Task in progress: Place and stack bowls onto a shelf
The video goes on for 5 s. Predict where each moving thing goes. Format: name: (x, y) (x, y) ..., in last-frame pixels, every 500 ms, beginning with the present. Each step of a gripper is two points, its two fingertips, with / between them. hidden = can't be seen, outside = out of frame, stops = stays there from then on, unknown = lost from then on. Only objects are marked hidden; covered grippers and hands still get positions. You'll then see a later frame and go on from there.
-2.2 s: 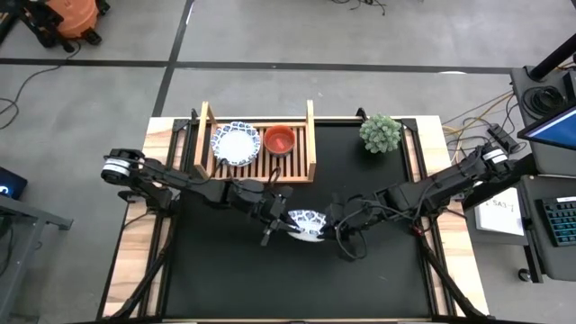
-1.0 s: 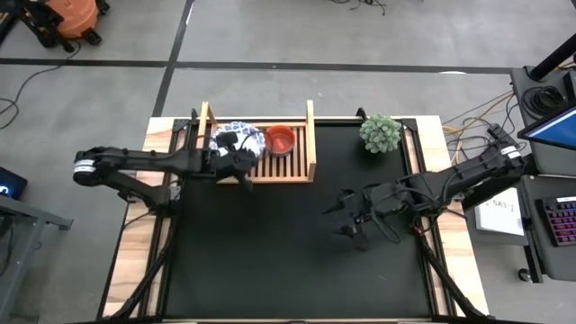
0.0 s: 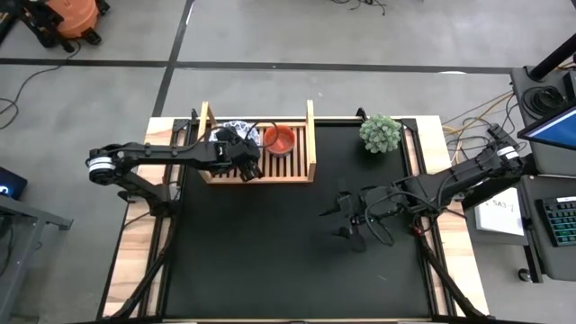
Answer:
left gripper: (213, 137)/(224, 129) (220, 153)/(227, 147) (226, 170)/(229, 165) (229, 180)/(230, 177) (227, 182)/(228, 179) (226, 183)/(226, 181) (224, 188)/(224, 186) (221, 199)/(221, 197) (224, 204)/(224, 202) stops
right gripper: (329, 234)/(318, 215) (338, 220)/(329, 202) (347, 206)/(341, 188) (355, 197)/(351, 179) (362, 194)/(359, 177) (369, 192)/(368, 175) (371, 191)/(371, 175) (366, 192)/(366, 180) stops

